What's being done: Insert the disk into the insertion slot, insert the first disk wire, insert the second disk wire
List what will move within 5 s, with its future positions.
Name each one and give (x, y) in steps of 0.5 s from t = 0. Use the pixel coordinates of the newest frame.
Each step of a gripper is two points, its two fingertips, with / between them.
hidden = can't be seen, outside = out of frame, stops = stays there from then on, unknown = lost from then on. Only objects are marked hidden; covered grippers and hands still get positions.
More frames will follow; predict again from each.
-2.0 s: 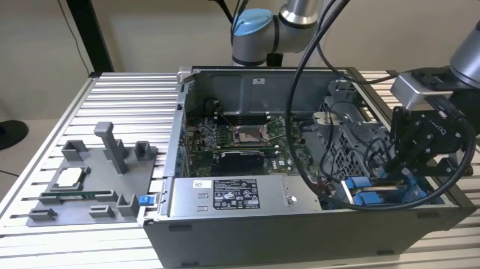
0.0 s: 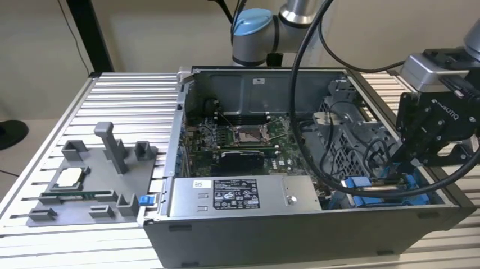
gripper: (401, 163)/(401, 163) (400, 163)/(400, 163) (400, 163)/(400, 163) (400, 163)/(400, 163) (400, 163)/(400, 163) (402, 161)/(402, 161) (405, 155)/(405, 155) (408, 150)/(408, 150) (409, 150)/(409, 150) (412, 149)/(412, 149) (419, 149)/(419, 149)

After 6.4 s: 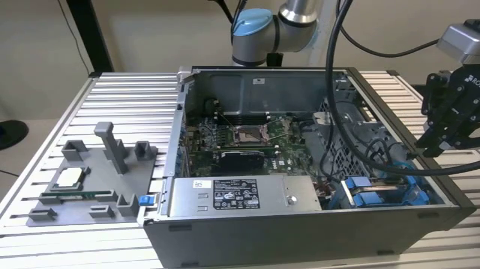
gripper: (426, 149)/(426, 149) (425, 148)/(425, 148) (423, 146)/(423, 146) (410, 120)/(448, 162) (408, 121)/(444, 162) (407, 122)/(442, 164) (407, 123)/(440, 165) (408, 125)/(442, 167) (408, 127)/(441, 170) (407, 128)/(438, 170) (413, 148)/(416, 152)

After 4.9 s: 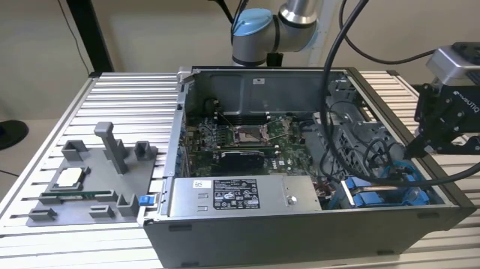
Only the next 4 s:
gripper: (406, 126)/(435, 169) (414, 150)/(414, 150) (414, 151)/(414, 151) (407, 125)/(434, 169) (413, 149)/(413, 149) stops

